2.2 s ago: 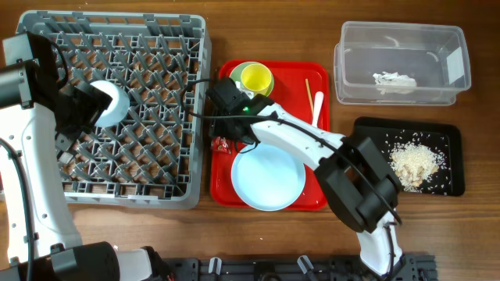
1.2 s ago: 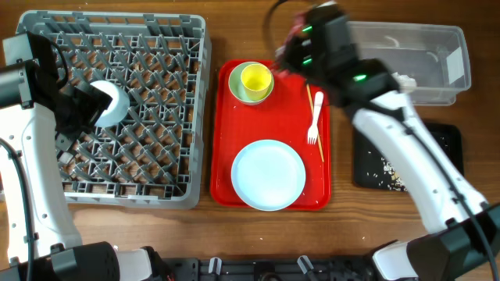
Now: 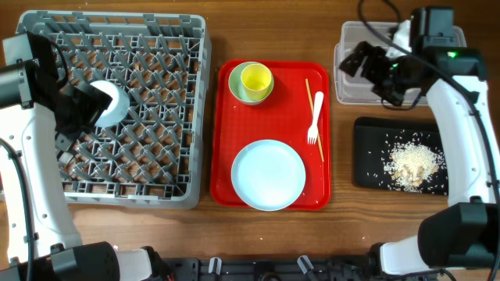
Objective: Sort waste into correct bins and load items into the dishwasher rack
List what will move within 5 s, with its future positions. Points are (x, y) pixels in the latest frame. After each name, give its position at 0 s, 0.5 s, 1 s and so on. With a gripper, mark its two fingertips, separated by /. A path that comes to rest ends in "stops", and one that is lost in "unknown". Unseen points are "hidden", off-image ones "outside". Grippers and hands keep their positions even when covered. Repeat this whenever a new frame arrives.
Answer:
light blue plate: (268, 175) (268, 175) (268, 175) (268, 175) (268, 173) (269, 169) (246, 166) (233, 145) (220, 107) (213, 90) (208, 73)
robot's left gripper: (77, 148)/(105, 110) (116, 140)/(141, 102) (269, 153)/(295, 152) (293, 175)/(312, 179) (292, 184)/(304, 188) (298, 184)/(301, 186) (279, 175)/(279, 175) (267, 155)/(267, 155) (257, 110)/(257, 110) (252, 83)/(252, 83) (240, 60)/(240, 60)
robot's right gripper: (341, 67)/(372, 88) (363, 61)/(391, 89) stops

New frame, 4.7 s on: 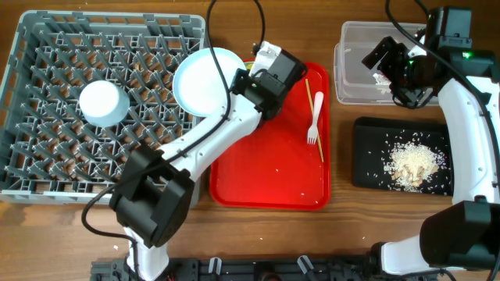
light blue plate: (210, 83) (199, 69) (188, 69) (190, 77) (187, 77) (188, 77) (183, 74) (179, 72) (177, 73) (172, 78) (170, 85)
robot's left gripper: (247, 76)/(247, 76) (225, 50)/(225, 50) (215, 52)/(215, 52) (194, 41)/(195, 41) (165, 62)/(165, 62) (167, 78)/(167, 78) (166, 88)/(166, 88) (165, 83)/(165, 83) (151, 58)/(151, 58) (228, 84)/(228, 84) (174, 72)/(179, 72)

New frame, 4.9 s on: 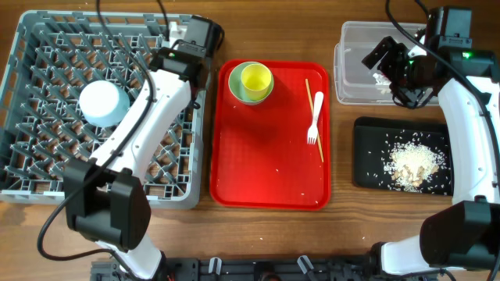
yellow cup: (256, 80) (256, 80) hidden hidden hidden hidden hidden (65, 115) (94, 131) (112, 126) (119, 133)
robot's left gripper: (177, 73)/(177, 73) (242, 61)/(282, 68) (263, 75)/(282, 82) (260, 81)/(273, 85) (258, 88)/(262, 89) (259, 67)/(259, 67) (142, 26)/(142, 26) (70, 95)/(70, 94) (99, 112)/(99, 112) (120, 106)/(120, 105) (111, 119)/(111, 117)

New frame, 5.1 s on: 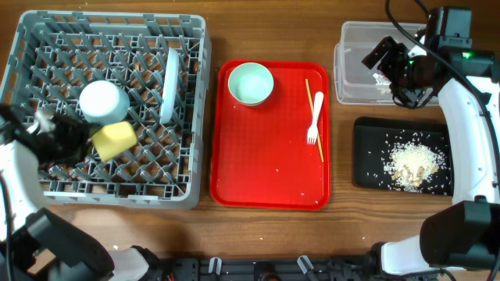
yellow cup: (114, 140) (121, 161) (125, 175) (125, 175) (127, 166) (129, 156) (132, 149) (135, 139) (136, 137) (138, 135) (139, 133)
robot's left gripper: (102, 130)/(103, 125) (81, 147)/(81, 147) (93, 123)/(93, 123) (87, 161)/(87, 161) (113, 173)/(113, 173) (117, 151)/(117, 151) (120, 140)/(120, 140) (128, 127)/(128, 127) (105, 117)/(105, 117) (108, 143)/(108, 143) (119, 125)/(119, 125)

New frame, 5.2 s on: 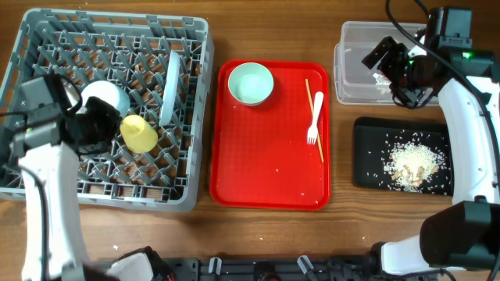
green bowl: (251, 84) (251, 84) (251, 84) (251, 84) (246, 90) (230, 84) (198, 59) (141, 73) (99, 114) (99, 116) (91, 117)
robot's left gripper: (120, 117)/(120, 117) (187, 93)/(208, 88) (254, 63)/(279, 67) (264, 84)/(284, 90) (269, 97)/(271, 97) (272, 102)/(272, 102) (250, 72)/(250, 72) (151, 57)/(151, 57) (101, 82)/(101, 82) (100, 96)/(100, 96) (100, 109)/(100, 109)

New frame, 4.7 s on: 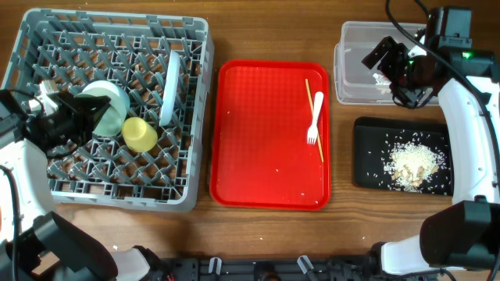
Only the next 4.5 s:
green bowl: (102, 112) (84, 120) (76, 124) (75, 125) (74, 134) (72, 147) stops
robot's left gripper: (110, 100)/(110, 100) (97, 117)/(97, 117) (77, 140)/(77, 140) (70, 128)/(70, 128) (84, 151)/(84, 151) (78, 159)/(78, 159) (59, 147)/(59, 147) (102, 142)/(102, 142) (92, 151)/(92, 151) (72, 148)/(88, 124)

